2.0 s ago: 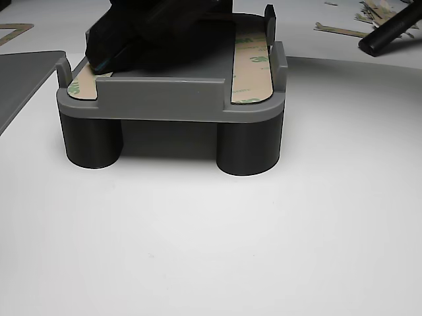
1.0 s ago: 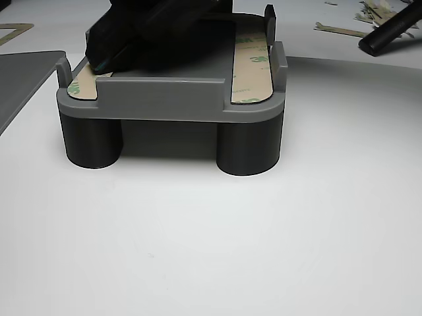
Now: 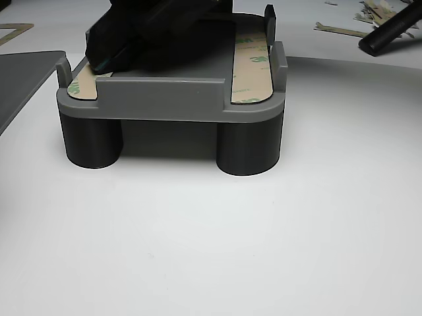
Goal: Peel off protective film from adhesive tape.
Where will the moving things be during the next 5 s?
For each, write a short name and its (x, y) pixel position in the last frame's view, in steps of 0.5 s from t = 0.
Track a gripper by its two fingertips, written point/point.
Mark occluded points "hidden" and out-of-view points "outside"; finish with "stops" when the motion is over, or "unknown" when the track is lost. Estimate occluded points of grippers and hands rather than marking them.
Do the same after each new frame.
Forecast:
left gripper: outside (1, 111)/(12, 102) (22, 113)/(34, 105) (35, 115)/(48, 107) (43, 116)/(56, 109) (51, 117)/(64, 110) (53, 121)/(67, 113) (55, 123)/(68, 115) (57, 122)/(70, 115) stops

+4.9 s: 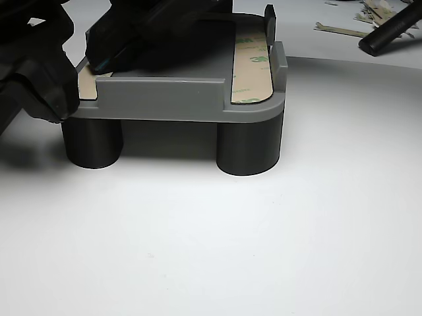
left gripper: (58, 122)/(71, 115) (59, 120)/(73, 113) (61, 119)/(74, 111) (62, 117)/(75, 109) (60, 116)/(73, 108) (58, 115)/(71, 107) (56, 113)/(69, 105) (59, 110)/(72, 103) (62, 107)/(75, 100) (63, 105)/(76, 98) (62, 103)/(75, 96)

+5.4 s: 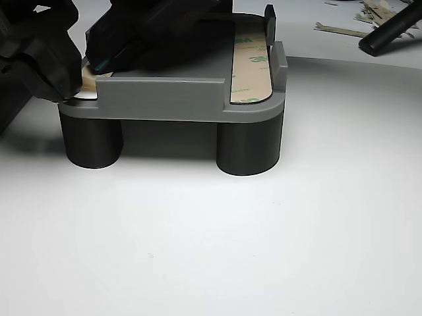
left gripper: (61, 101)/(74, 95) (64, 97)/(77, 91) (67, 93)/(80, 87) (71, 94)/(83, 87) (69, 97)/(83, 90) (65, 99)/(78, 92) (65, 101)/(78, 93) (69, 101)/(82, 93) (63, 101)/(76, 94) (57, 102)/(70, 95) (29, 84)/(38, 58)

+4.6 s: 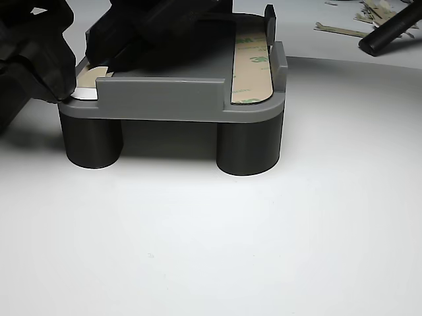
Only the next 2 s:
left gripper: (55, 102)/(69, 95) (22, 79)/(31, 48) outside outside outside

